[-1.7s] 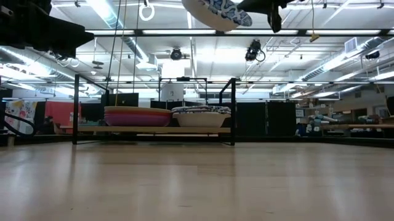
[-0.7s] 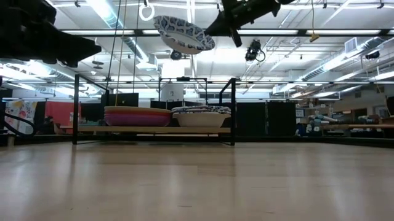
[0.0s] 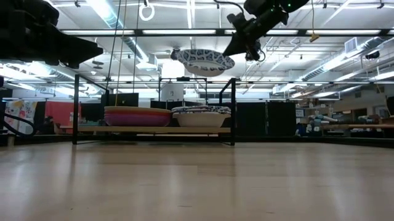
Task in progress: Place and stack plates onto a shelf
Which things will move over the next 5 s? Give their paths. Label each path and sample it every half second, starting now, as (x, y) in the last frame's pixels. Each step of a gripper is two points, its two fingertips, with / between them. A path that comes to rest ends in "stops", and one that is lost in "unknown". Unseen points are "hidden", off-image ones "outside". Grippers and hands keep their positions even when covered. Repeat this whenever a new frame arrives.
blue-patterned white plate: (205, 62) (202, 60) (195, 72) (192, 86) (193, 94) (194, 97) (198, 106) (201, 112) stops
robot's right gripper: (222, 54)/(222, 54) (224, 56)/(224, 56) (218, 54)/(218, 54) (210, 81)/(210, 81) (210, 84)/(211, 85) (210, 84)/(211, 85) (212, 85)/(215, 87) (210, 84)/(217, 88) (207, 81)/(213, 85) (194, 67)/(198, 73) (180, 56)/(183, 63)

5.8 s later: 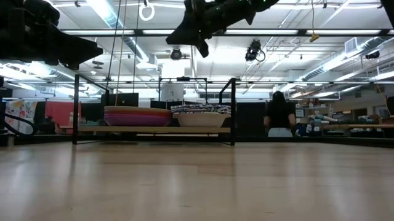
robot's right gripper: (168, 41)/(168, 42) (176, 14)/(176, 15) outside outside outside outside outside (314, 3)/(314, 4) (327, 3)/(326, 3) (326, 4)/(326, 5) (318, 15)/(318, 16)

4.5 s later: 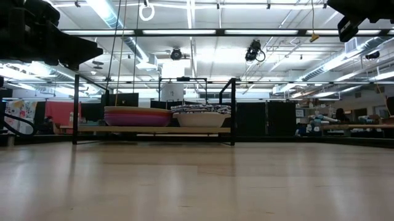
robot's right gripper: (326, 4)/(326, 5) (318, 15)/(318, 16) (310, 35)/(309, 35) (309, 37)/(309, 38) (306, 48)/(306, 49) (305, 46)/(305, 46) (305, 56)/(305, 56) stops

